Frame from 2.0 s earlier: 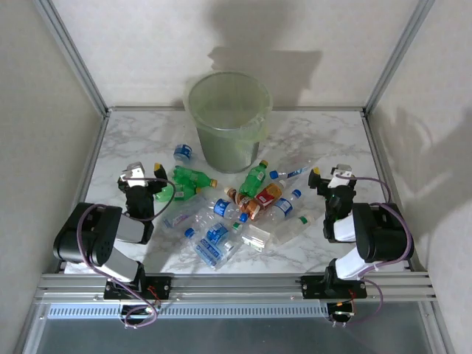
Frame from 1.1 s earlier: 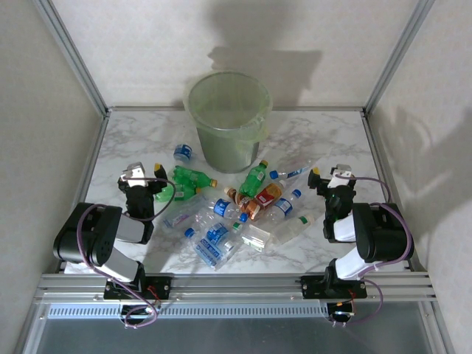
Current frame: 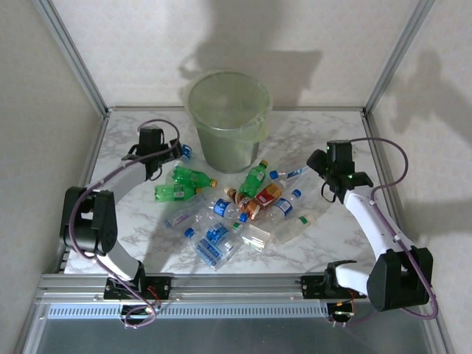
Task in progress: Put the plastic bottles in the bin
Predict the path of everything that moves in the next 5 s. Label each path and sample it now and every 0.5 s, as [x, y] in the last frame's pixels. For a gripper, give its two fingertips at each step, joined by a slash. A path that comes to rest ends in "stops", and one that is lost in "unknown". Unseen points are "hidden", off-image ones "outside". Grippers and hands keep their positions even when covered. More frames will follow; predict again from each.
small clear bottle with blue label: [183, 153] [183, 153] [183, 153] [182, 154] [181, 155] [177, 153] [158, 121] [215, 100] [222, 87] [229, 75] [231, 88]
robot's left gripper: [152, 155]/[175, 147] [164, 152]/[185, 145] [167, 156]/[187, 150] [169, 154]/[187, 149] [168, 154]/[183, 150] [165, 154]/[179, 150] [141, 120]/[157, 114] [208, 108]/[225, 114] [221, 111]/[236, 121] [219, 82]/[237, 87] [219, 90]/[238, 93]
robot's right gripper: [316, 159]/[334, 172] [304, 160]/[324, 173] [299, 161]/[319, 174] [295, 162]/[315, 174] [295, 158]/[313, 170] [295, 149]/[312, 161] [280, 130]/[298, 140] [266, 113]/[284, 121] [249, 101]/[265, 108] [261, 109]/[281, 118] [288, 123]/[309, 139]

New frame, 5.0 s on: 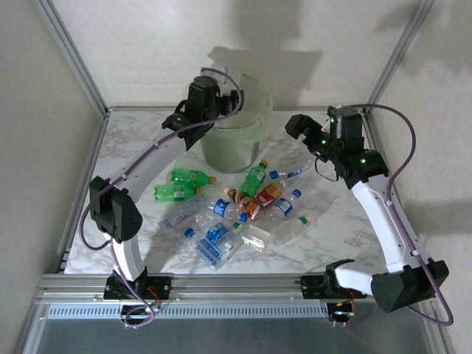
Fiji bottle with red flower label: [293, 170] [293, 170] [293, 170] [293, 170] [293, 170] [293, 168] [294, 150] [282, 132] [261, 137] [252, 137] [248, 133]
robot's left gripper: [217, 90]/[239, 92] [208, 83]/[234, 83] [206, 106]/[226, 110] [217, 121]/[232, 125] [218, 124]/[232, 128] [220, 126]/[233, 129] [218, 120]/[233, 121] [232, 114]/[243, 112] [243, 114]/[249, 112] [245, 113]/[246, 111] [247, 111]/[245, 111]
robot's right gripper: [290, 125]/[310, 141] [298, 130]/[318, 148] [295, 157]/[313, 173] [287, 156]/[305, 172] [287, 161]/[303, 175] [289, 164]/[300, 173] [295, 138]/[305, 145] [274, 125]/[282, 127] [248, 136]/[253, 135] [245, 134]/[247, 132] [243, 135]/[243, 131]

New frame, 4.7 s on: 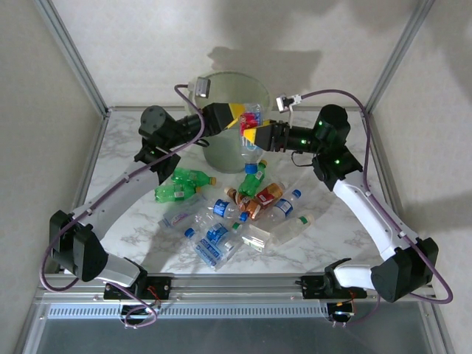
Fiji bottle with red flower label: [251, 136] [245, 131] [240, 127] [235, 122] [231, 114] [232, 103] [233, 92] [235, 82] hidden hidden hidden
robot's left gripper: [246, 111]/[244, 110] [249, 112]/[246, 111] [248, 110]/[247, 109] [232, 96]/[230, 92] [226, 91]/[222, 86] [223, 91]/[219, 86] [212, 89]/[210, 77] [181, 94]/[193, 83] [181, 103]/[195, 92] [188, 108]/[204, 100] [196, 110]/[212, 104]
robot's right gripper: [244, 134]/[246, 131] [240, 136]/[241, 133] [239, 136]/[240, 133] [238, 138]/[241, 134] [232, 145]/[236, 143] [234, 143]/[236, 142] [235, 127]/[238, 127] [232, 106]/[237, 108] [231, 101]/[248, 107] [276, 125]/[299, 136] [301, 194]/[320, 206]

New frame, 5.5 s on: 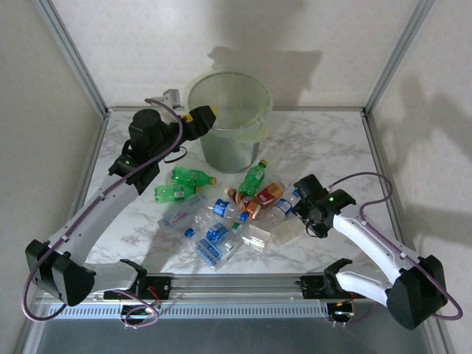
clear bottle with green neck band: [291, 229] [291, 229] [292, 229] [293, 229] [290, 190] [284, 139] [273, 117] [263, 120] [258, 121] [252, 122] [248, 123]
robot's left gripper: [198, 115]/[214, 109] [202, 119]/[217, 114] [204, 119]/[218, 114] [204, 118]/[218, 114] [207, 118]/[220, 113] [223, 107]/[225, 101] [253, 121]/[249, 118] [262, 128]/[256, 126] [262, 129]/[259, 128] [245, 118]/[254, 123] [238, 127]/[251, 137]
robot's right gripper: [300, 213]/[316, 227] [303, 209]/[315, 223] [301, 212]/[311, 225] [304, 215]/[310, 223] [313, 177]/[319, 185] [301, 104]/[306, 108] [294, 81]/[294, 83] [277, 85]/[276, 86] [276, 85]/[275, 87] [276, 70]/[288, 81] [261, 90]/[275, 102]

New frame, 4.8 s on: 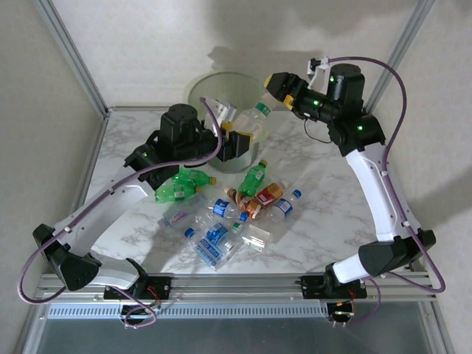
clear bottle with green neck band: [249, 123] [246, 123] [246, 125] [245, 111] [244, 91] [233, 111] [235, 118] [234, 126] [231, 136] hidden hidden
robot's left gripper: [240, 128]/[252, 136] [237, 128]/[250, 138] [236, 128]/[251, 140] [212, 108]/[241, 115] [181, 108]/[206, 101] [184, 115]/[205, 106] [187, 116]/[206, 107] [189, 117]/[207, 107] [187, 117]/[206, 107] [182, 115]/[201, 105] [184, 114]/[201, 105]
robot's right gripper: [266, 84]/[281, 96] [256, 97]/[268, 106] [256, 100]/[262, 105] [259, 83]/[265, 89] [260, 63]/[268, 68] [236, 84]/[246, 87] [234, 96]/[244, 98] [232, 106]/[242, 107] [231, 104]/[245, 107] [257, 85]/[280, 90] [300, 159]/[318, 170]

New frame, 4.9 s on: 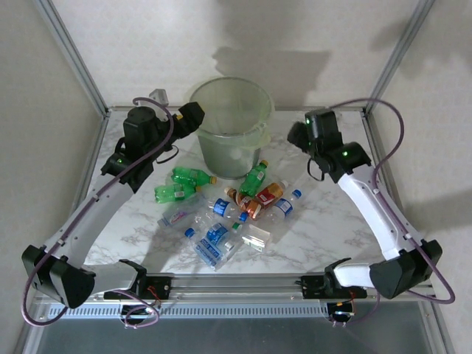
clear bottle with blue cap and label: [278, 212] [278, 212] [278, 212] [278, 212] [279, 210] [282, 193] [281, 142] [262, 121] [250, 118] [246, 117] [243, 117]
robot's left gripper: [182, 116]/[200, 106] [186, 116]/[202, 107] [188, 115]/[203, 107] [189, 116]/[204, 108] [190, 118]/[205, 110] [190, 119]/[206, 111] [212, 117]/[224, 113] [244, 128]/[250, 130] [249, 132]/[253, 134] [250, 132]/[253, 134] [243, 129]/[251, 132]
robot's right gripper: [297, 132]/[318, 142] [293, 186]/[307, 198] [286, 193]/[299, 205] [284, 197]/[297, 209] [284, 198]/[295, 208] [291, 183]/[301, 193] [288, 123]/[298, 129] [265, 103]/[271, 107] [254, 100]/[259, 103] [251, 101]/[255, 103] [251, 100]/[263, 106]

